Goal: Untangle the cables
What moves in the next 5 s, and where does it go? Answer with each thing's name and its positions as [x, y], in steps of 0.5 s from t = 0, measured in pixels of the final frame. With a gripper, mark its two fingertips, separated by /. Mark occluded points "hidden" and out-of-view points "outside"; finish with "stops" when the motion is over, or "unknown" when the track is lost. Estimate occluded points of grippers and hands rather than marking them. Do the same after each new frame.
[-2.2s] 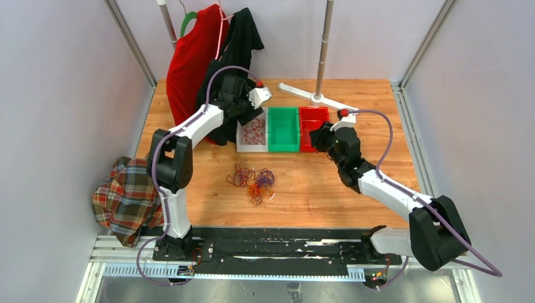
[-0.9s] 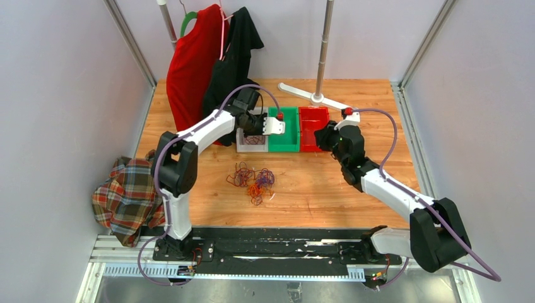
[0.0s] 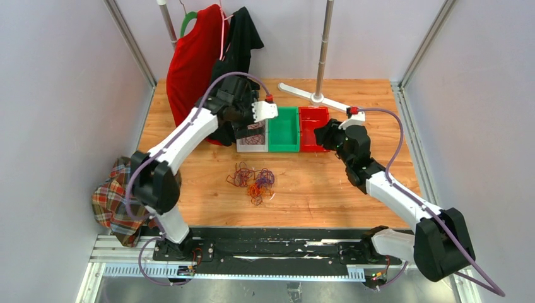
red cable: [243, 177] [243, 177] [243, 176] [243, 170] [242, 157] [242, 157] [241, 156] [244, 144] [250, 133] [249, 126] [246, 117]
purple cable: [264, 178] [264, 178] [264, 178] [263, 178] [257, 177] [250, 178] [247, 178] [244, 172] [251, 158] [250, 143] [251, 136]
purple cable: [263, 180] [263, 180] [263, 180] [263, 180] [259, 180] [253, 182] [250, 183] [250, 181] [253, 178] [256, 174] [258, 173]
robot's left gripper: [247, 109]/[250, 133] [228, 164]/[233, 183] [227, 176]/[232, 186] [229, 170]/[229, 170] [229, 139]/[229, 139] [237, 143]/[237, 143] [238, 142]/[238, 142] [245, 130]/[245, 130] [247, 111]/[247, 111] [240, 91]/[240, 91] [233, 77]/[233, 77]
robot's right gripper: [316, 129]/[325, 131] [314, 129]/[324, 130] [313, 131]/[320, 132] [311, 131]/[316, 131] [279, 133]/[292, 127] [250, 147]/[259, 132] [242, 144]/[252, 134] [236, 144]/[246, 136] [246, 158]/[256, 153] [258, 167]/[267, 162] [263, 162]/[277, 155]

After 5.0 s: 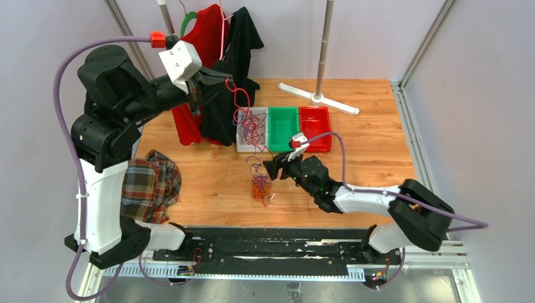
red cable: [246, 116] [252, 139] [252, 140] [254, 144] [255, 148] [255, 143] [256, 134] [249, 103] [246, 85] stops
purple cable: [251, 136] [261, 166] [261, 167] [261, 169] [261, 170] [262, 171] [264, 172] [270, 180] [275, 186] stops
robot's left gripper: [234, 79]/[234, 79] [243, 115]/[243, 115] [241, 118]/[241, 118] [245, 127]/[245, 127] [249, 127]/[249, 127] [249, 124]/[249, 124] [245, 110]/[245, 110] [232, 59]/[232, 59] [229, 52]/[229, 52] [235, 54]/[235, 54] [233, 44]/[233, 44]
robot's right gripper: [264, 161]/[278, 153] [267, 133]/[282, 125] [259, 138]/[272, 124] [257, 132]/[261, 115] [244, 150]/[241, 135] [236, 142]/[236, 139] [245, 156]/[245, 155] [251, 164]/[252, 162] [260, 156]/[263, 155] [275, 143]/[277, 142] [276, 145]/[278, 145]

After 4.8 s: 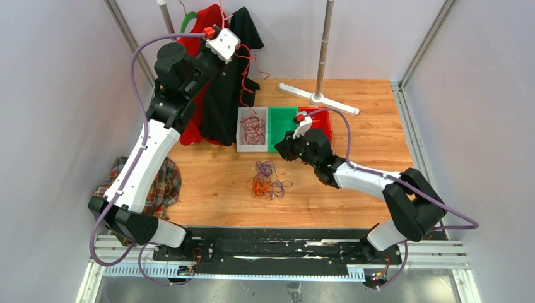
red cable: [247, 75] [252, 106] [252, 117] [252, 127] stops
robot's left gripper: [232, 40]/[232, 40] [238, 70]/[238, 70] [241, 86]/[241, 86] [240, 104]/[240, 104] [255, 120]/[255, 120] [250, 123]/[250, 123] [250, 115]/[256, 127] [251, 110]/[259, 126] [253, 121]/[257, 130] [248, 116]/[257, 134] [231, 102]/[246, 122]
robot's right gripper: [275, 145]/[278, 144] [276, 146]/[278, 145] [281, 144]/[282, 144] [282, 145]/[284, 144] [288, 141]/[289, 140] [290, 139]/[291, 139] [292, 139]/[293, 138] [292, 138]/[294, 138] [293, 138]/[293, 138] [284, 145]/[292, 143] [271, 179]/[276, 177]

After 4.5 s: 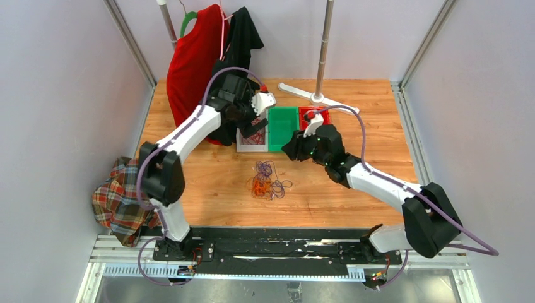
purple cable: [275, 186] [275, 186] [274, 184] [269, 175] [265, 166] [264, 166] [261, 165] [255, 152] [253, 142] [251, 133] [247, 91]
robot's left gripper: [247, 114]/[256, 133] [230, 101]/[245, 121] [238, 109]/[250, 129] [252, 128]/[257, 150] [257, 146]/[256, 164] [256, 160]/[257, 172] [257, 160]/[257, 160] [246, 144]/[246, 144] [248, 131]/[248, 131] [250, 124]/[250, 124] [247, 82]/[247, 82]
robot's right gripper: [282, 148]/[290, 146] [271, 180]/[275, 178] [277, 171]/[278, 170] [277, 154]/[278, 154] [264, 149]/[264, 149] [257, 149]/[258, 149] [257, 150]/[258, 150] [268, 146]/[274, 145] [264, 151]/[271, 137] [251, 134]/[254, 128] [250, 143]/[253, 138]

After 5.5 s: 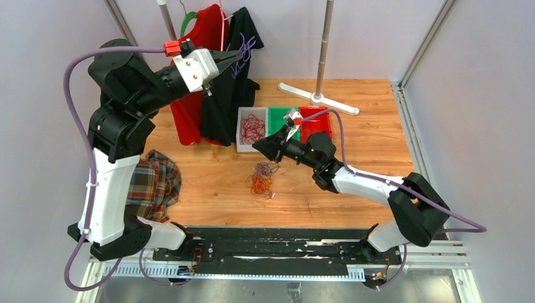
purple cable: [243, 54] [251, 65] [278, 100] [304, 117] [311, 128] [311, 135] stops
purple cable: [265, 170] [265, 170] [265, 170] [265, 170] [265, 170] [265, 170] [265, 170] [265, 170] [265, 170] [266, 166] [271, 152]
orange cable: [262, 185] [262, 184] [262, 184] [262, 184] [262, 184] [262, 184] [262, 184] [262, 184] [262, 184] [262, 184] [269, 176]
robot's left gripper: [242, 53]/[242, 54] [246, 52]/[246, 53] [282, 101]/[282, 101] [313, 110]/[313, 110] [318, 113]/[319, 115] [310, 108]/[316, 125] [257, 135]/[264, 152] [271, 156]/[273, 169] [273, 164]/[273, 169] [275, 160]/[275, 160] [278, 133]/[278, 133]
robot's right gripper: [252, 145]/[254, 142] [268, 136]/[276, 131] [327, 123]/[338, 125] [344, 119]/[355, 124] [345, 122]/[356, 127] [345, 121]/[356, 125] [325, 130]/[337, 133] [319, 139]/[329, 140] [325, 139]/[333, 140] [327, 140]/[333, 141] [296, 142]/[308, 137]

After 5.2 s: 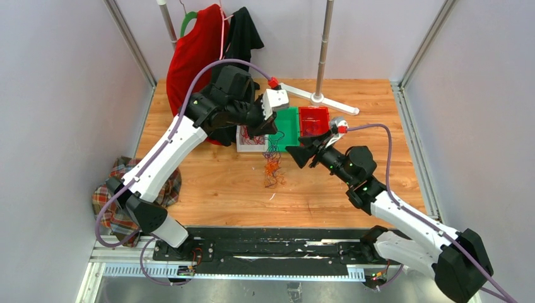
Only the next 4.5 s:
purple cable: [273, 147] [270, 149] [266, 150] [264, 146] [264, 149] [265, 154] [264, 154] [268, 142] [258, 116] [240, 86]
orange cable: [272, 172] [270, 175] [269, 176] [269, 177] [266, 176] [266, 180] [264, 178] [256, 176] stops
robot's left gripper: [277, 132]/[277, 132] [276, 133]/[276, 133] [274, 128]/[274, 128] [272, 114]/[272, 114] [272, 117]/[272, 117] [274, 121]/[274, 121] [281, 125]/[281, 125] [277, 113]/[277, 113] [273, 77]/[273, 77] [240, 15]/[240, 15]
robot's right gripper: [286, 147]/[298, 138] [271, 143]/[283, 135] [276, 133]/[289, 128] [267, 139]/[280, 132] [272, 123]/[283, 108] [261, 145]/[264, 127] [247, 144]/[250, 132] [246, 155]/[251, 147] [255, 163]/[265, 155] [258, 163]/[266, 157]

